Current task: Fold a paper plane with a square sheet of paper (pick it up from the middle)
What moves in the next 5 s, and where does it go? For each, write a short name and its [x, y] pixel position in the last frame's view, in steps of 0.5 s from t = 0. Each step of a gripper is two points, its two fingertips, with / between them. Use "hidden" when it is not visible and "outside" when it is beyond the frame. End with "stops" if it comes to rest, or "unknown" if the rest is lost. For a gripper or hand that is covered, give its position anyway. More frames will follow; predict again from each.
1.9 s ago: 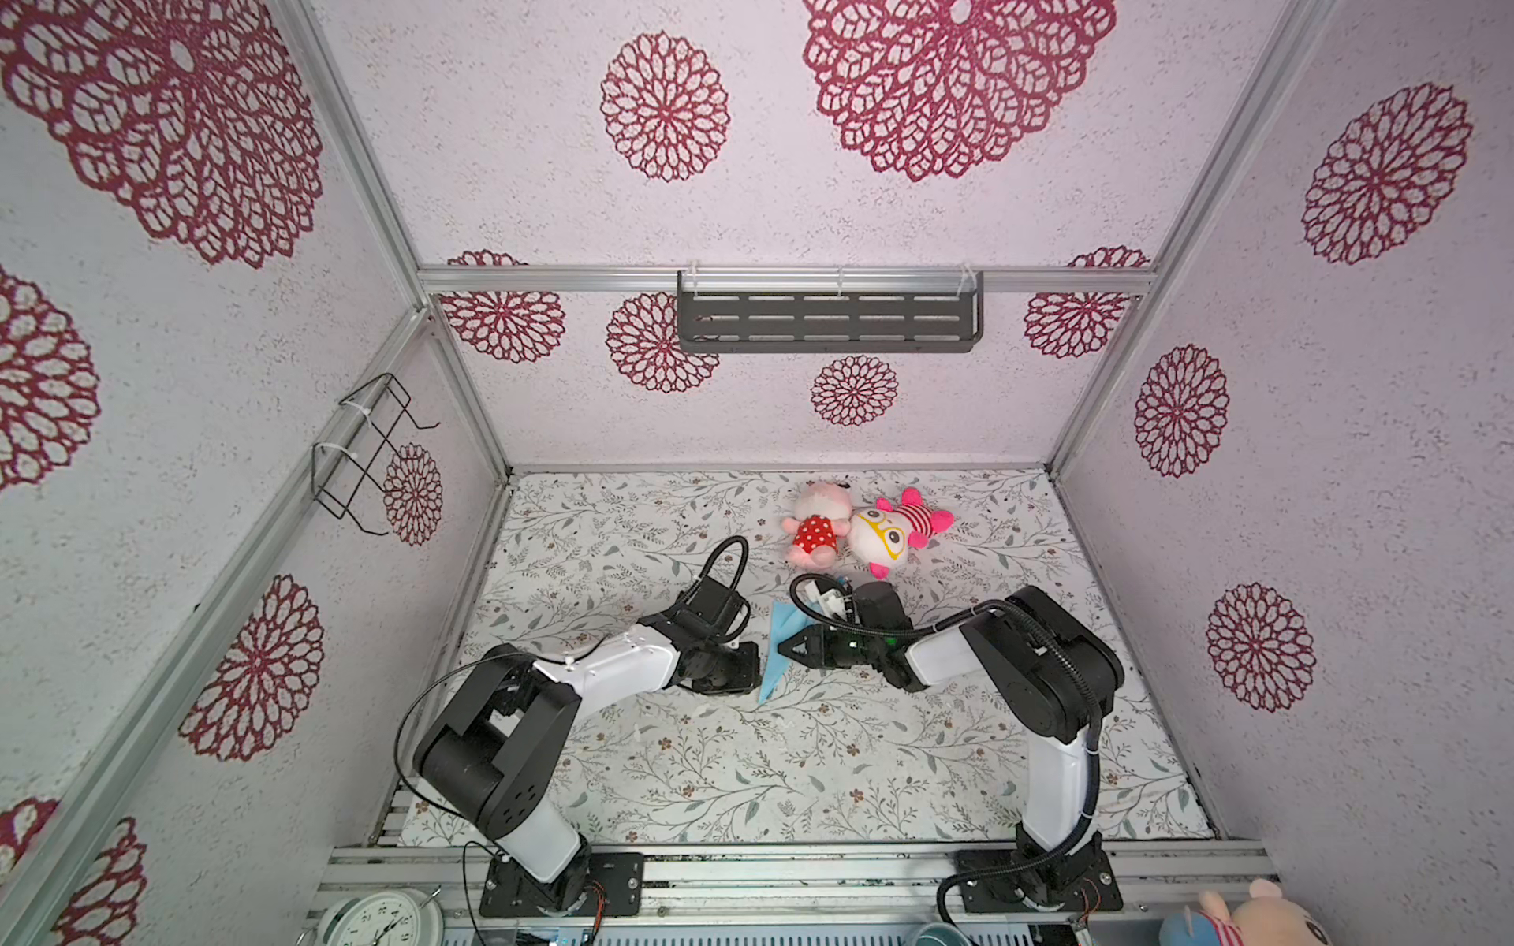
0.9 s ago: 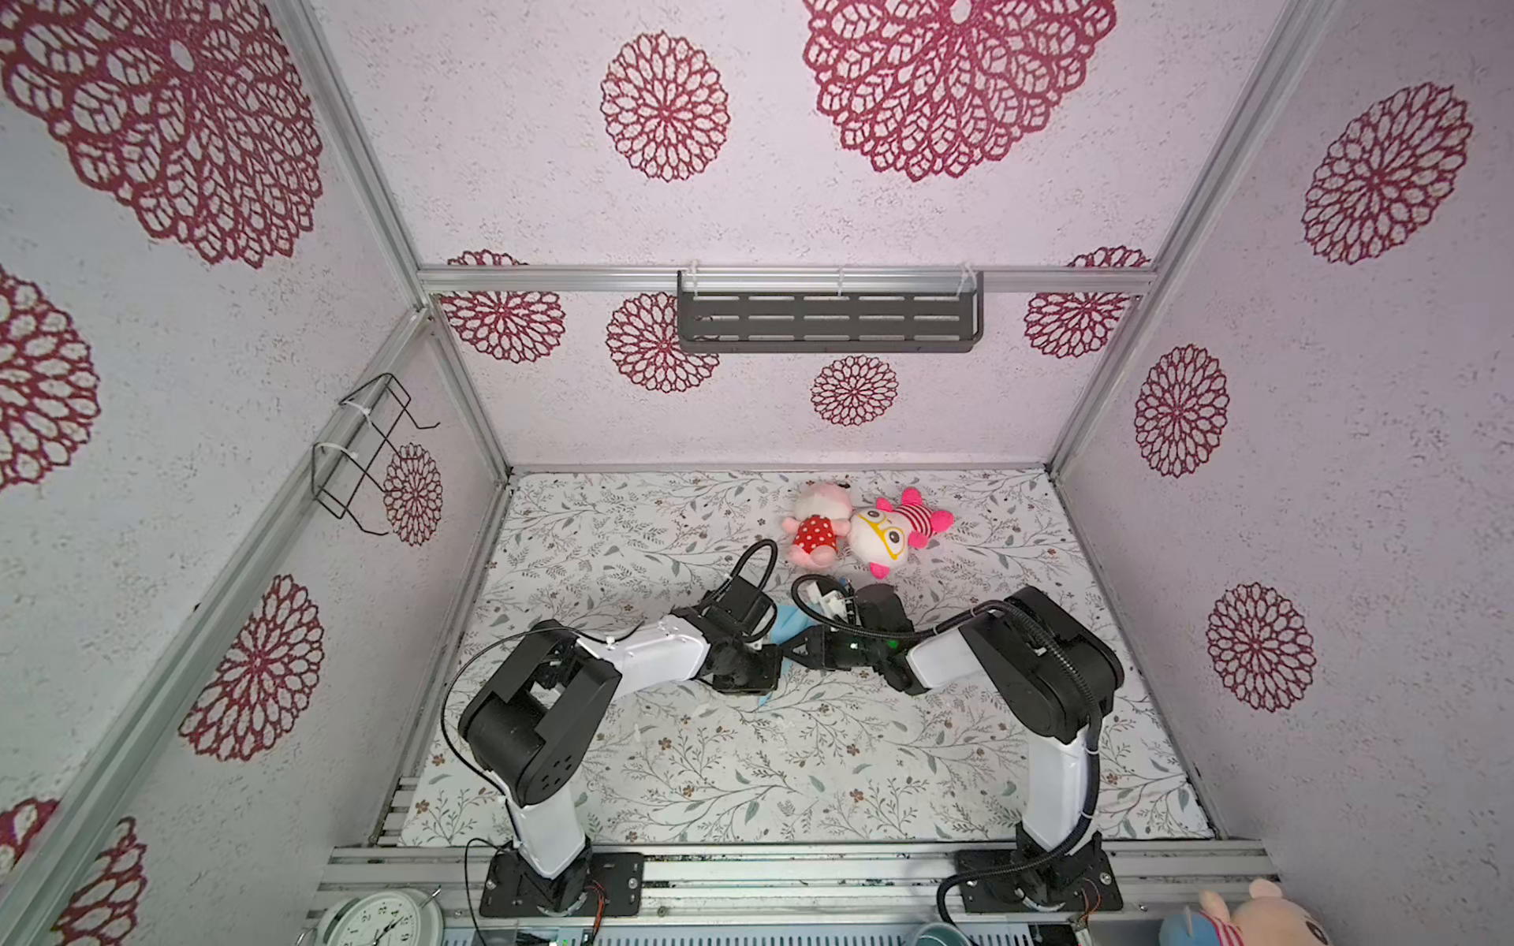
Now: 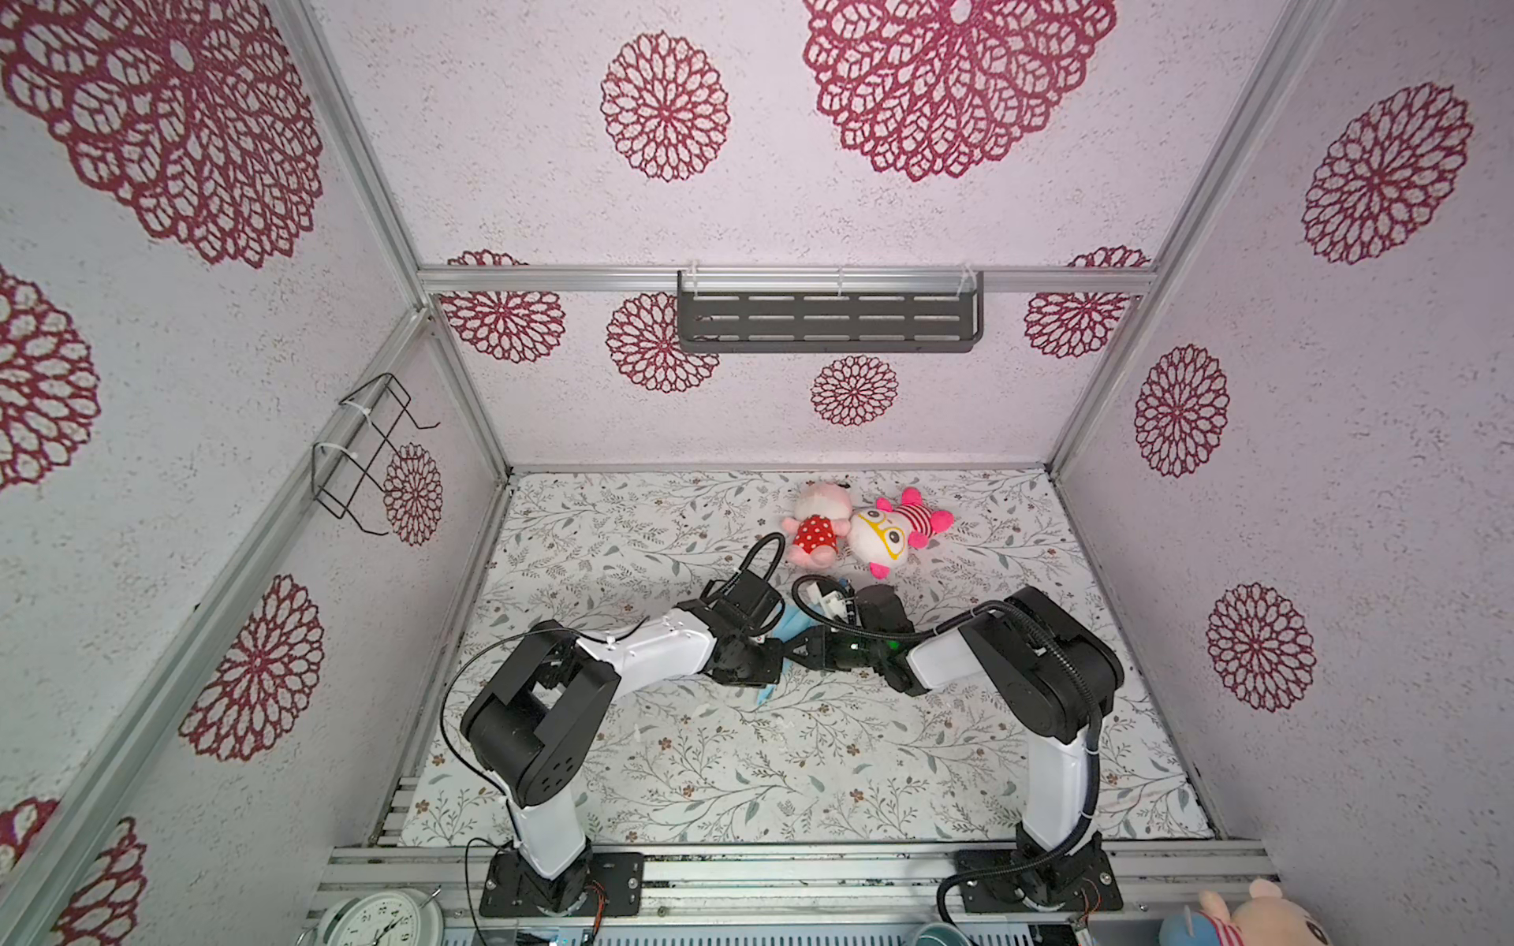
robot's right gripper: [778, 651]/[784, 652] [778, 651]/[783, 652] [790, 638]/[796, 640] [796, 633]/[802, 635] [796, 633]/[801, 635] [798, 630]/[803, 632] [835, 598]/[837, 599] [798, 628]/[799, 628] [793, 641]/[794, 642] stops

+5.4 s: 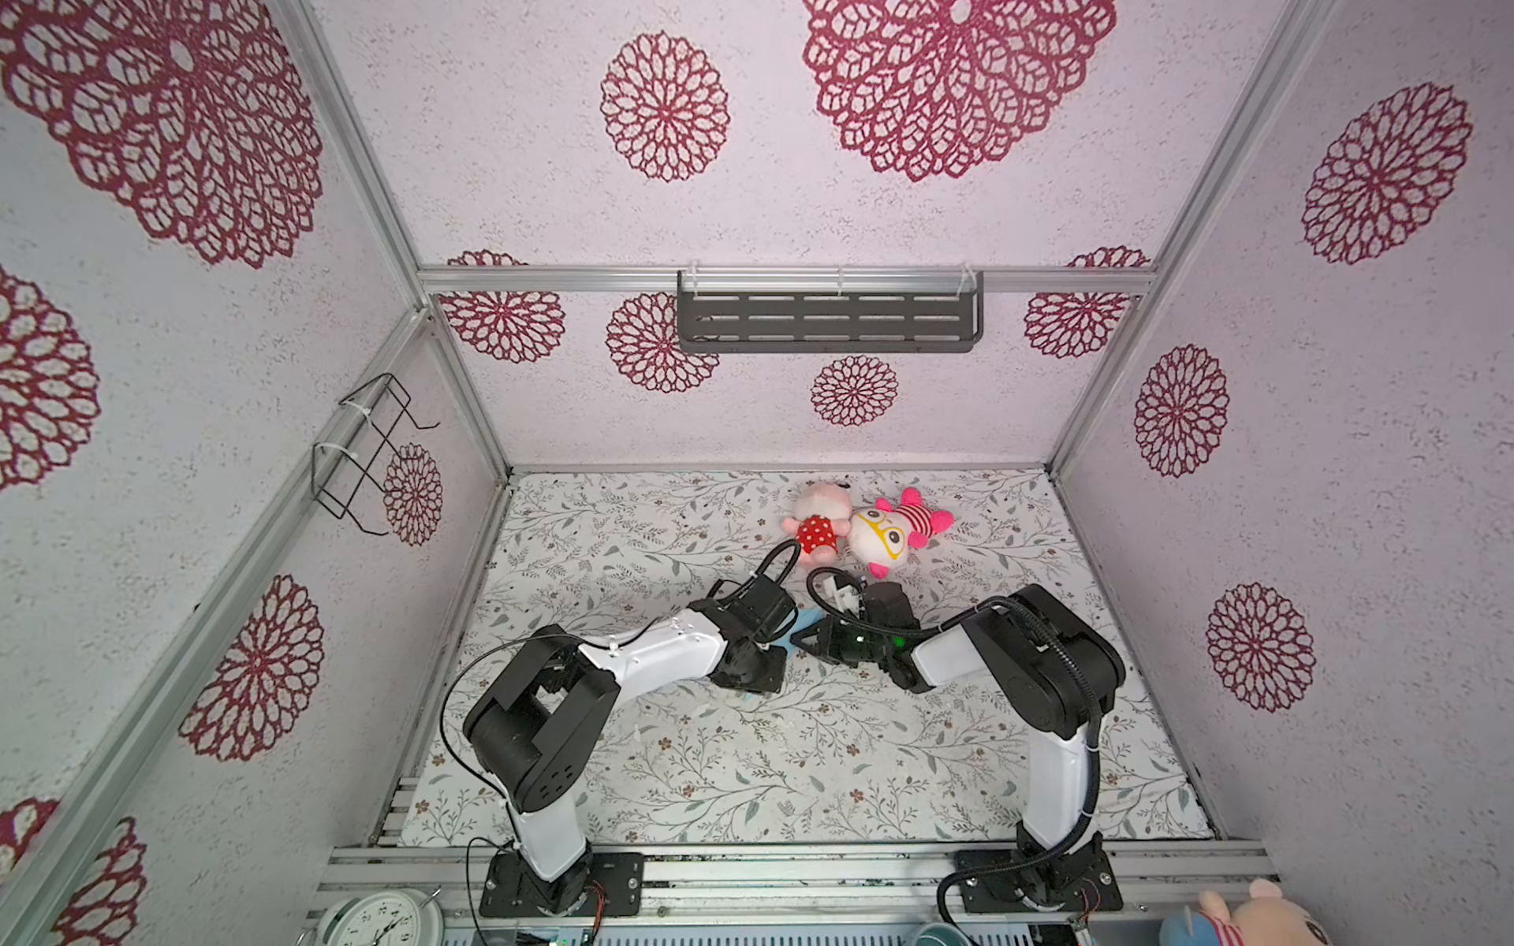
robot's left gripper: [764, 681]/[766, 681] [761, 681]/[762, 681] [760, 685]/[761, 685] [761, 685]/[762, 685] [756, 691]/[756, 692] [755, 677]/[757, 678] [749, 687]/[751, 687] [747, 691]/[747, 691] [744, 696]/[745, 696] [743, 700]/[744, 700] [742, 712]/[743, 712]

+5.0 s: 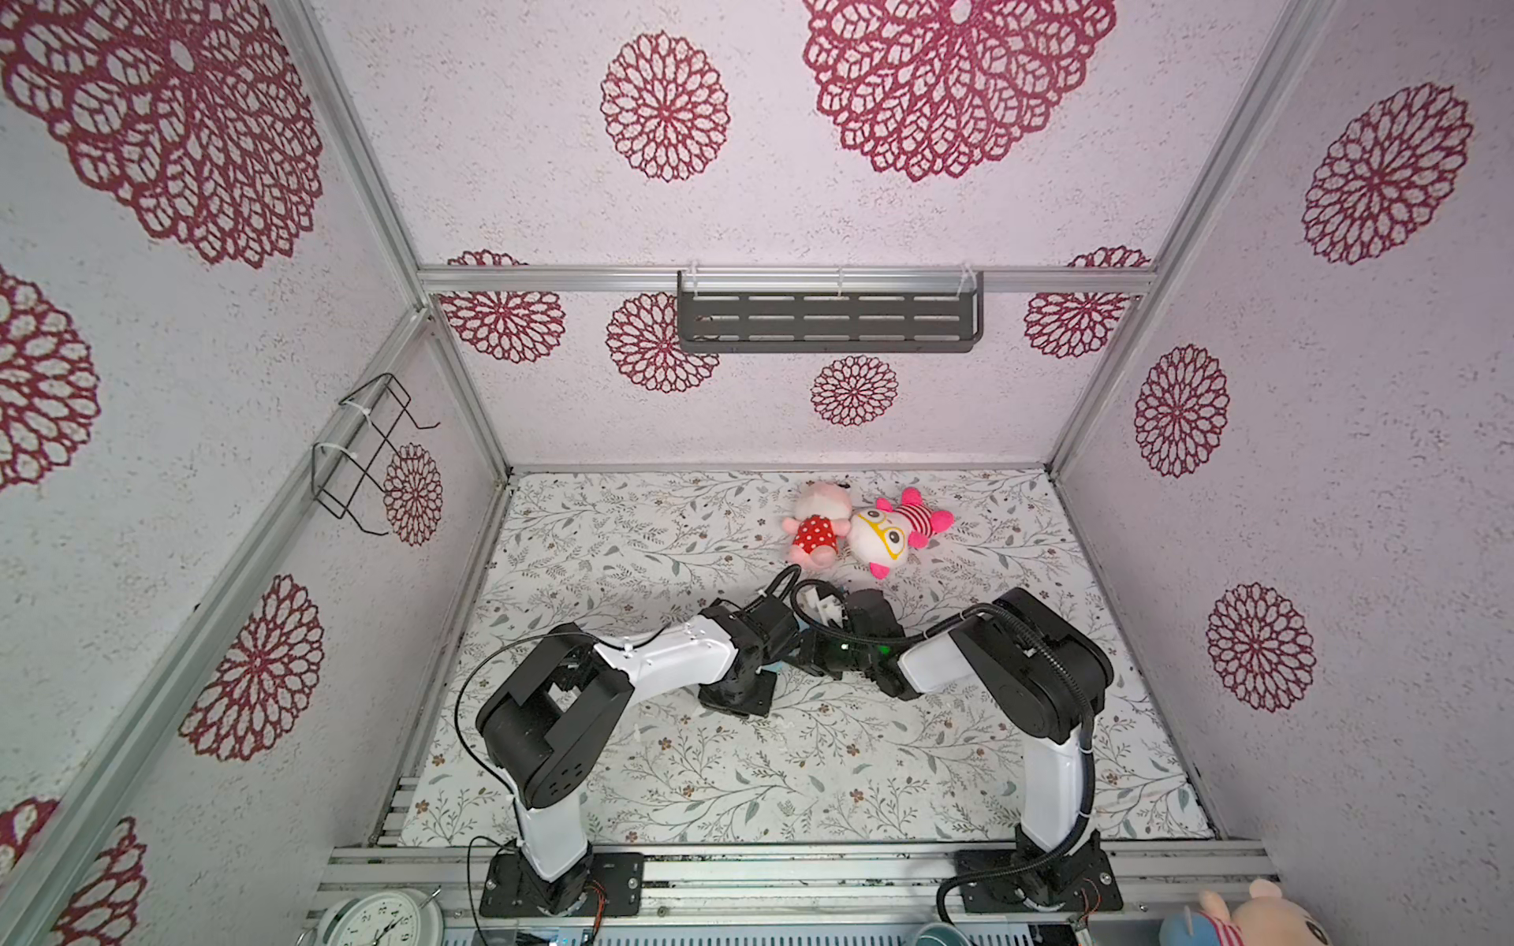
light blue folded paper: [781, 643] [779, 646] [778, 648] [777, 650] [778, 654] [783, 657] [788, 660] [788, 660] [788, 660] [743, 646] [703, 596]
robot's left gripper: [742, 712]/[743, 712] [722, 696]/[732, 698] [636, 638]/[694, 627] [605, 620]/[663, 602] [645, 629]/[696, 613] [740, 653]/[772, 647] [772, 666]/[796, 663] [776, 681]/[803, 680] [777, 685]/[788, 684] [736, 656]/[740, 656] [700, 605]/[704, 605]
robot's right gripper: [776, 653]/[777, 653] [777, 650]/[778, 651] [801, 600]/[824, 607] [780, 620]/[814, 629] [805, 646]/[807, 647] [808, 654]/[810, 655] [809, 657]/[811, 658] [805, 654]/[808, 655] [797, 650]/[807, 656] [836, 603]/[871, 614] [883, 594]/[921, 607]

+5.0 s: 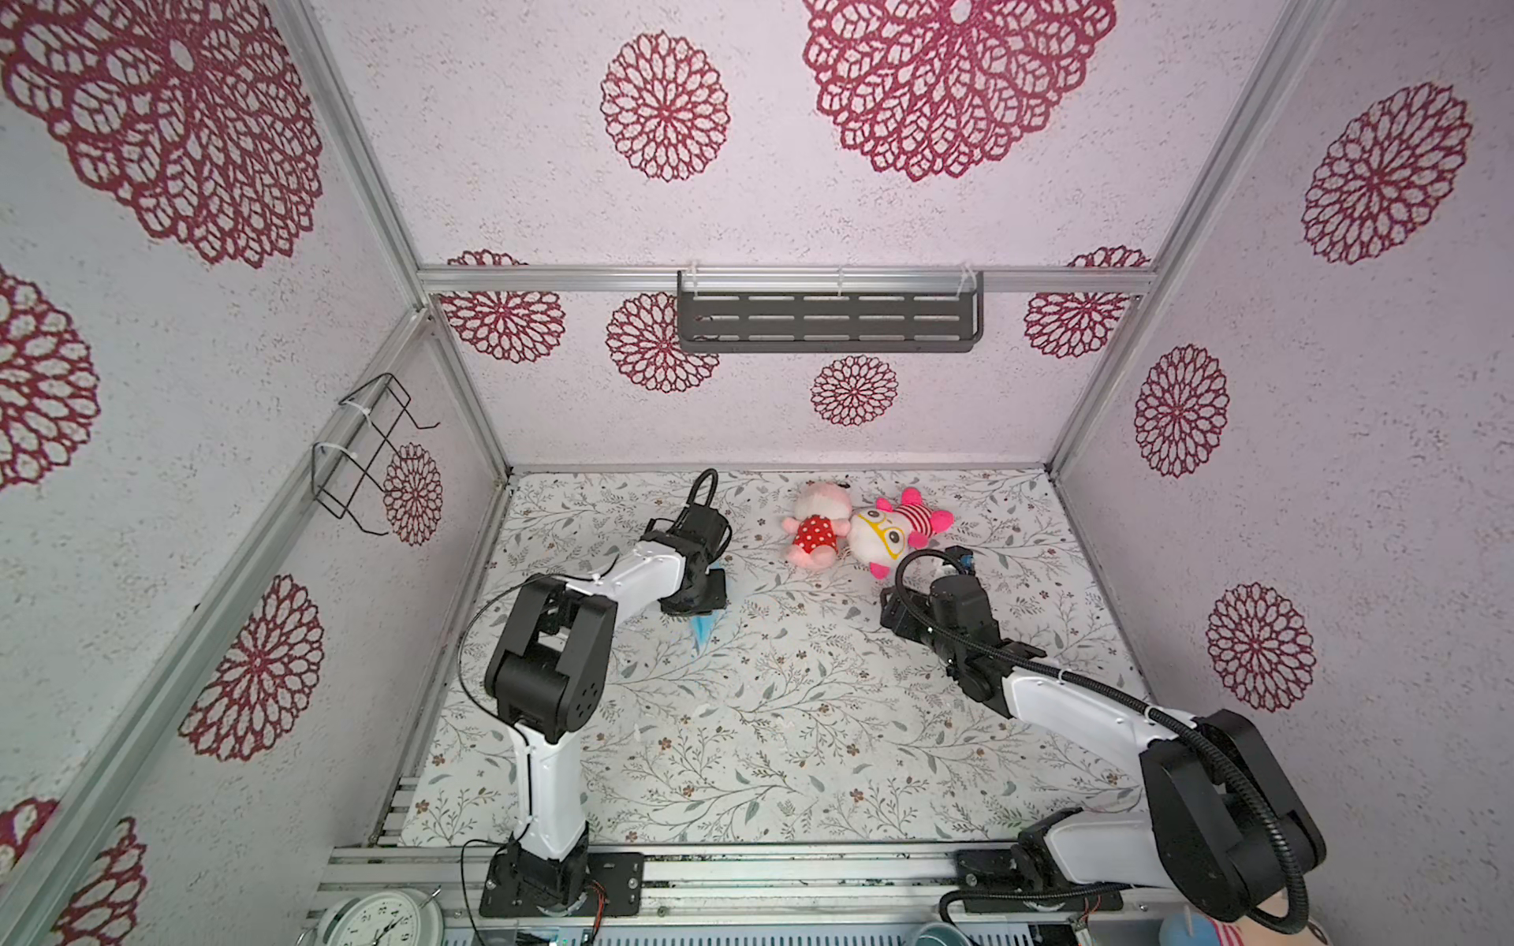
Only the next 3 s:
robot's left gripper: [700, 605]/[704, 605] [706, 593]/[716, 593] [701, 590]/[721, 588] [586, 538]/[640, 518] [490, 625]/[548, 595] [522, 596]/[581, 582] [525, 588]/[582, 574]
robot's right gripper: [883, 594]/[921, 607] [881, 606]/[917, 621] [879, 595]/[921, 612] [933, 549]/[992, 564] [984, 614]/[1046, 627] [971, 606]/[1031, 610] [970, 594]/[1029, 599]

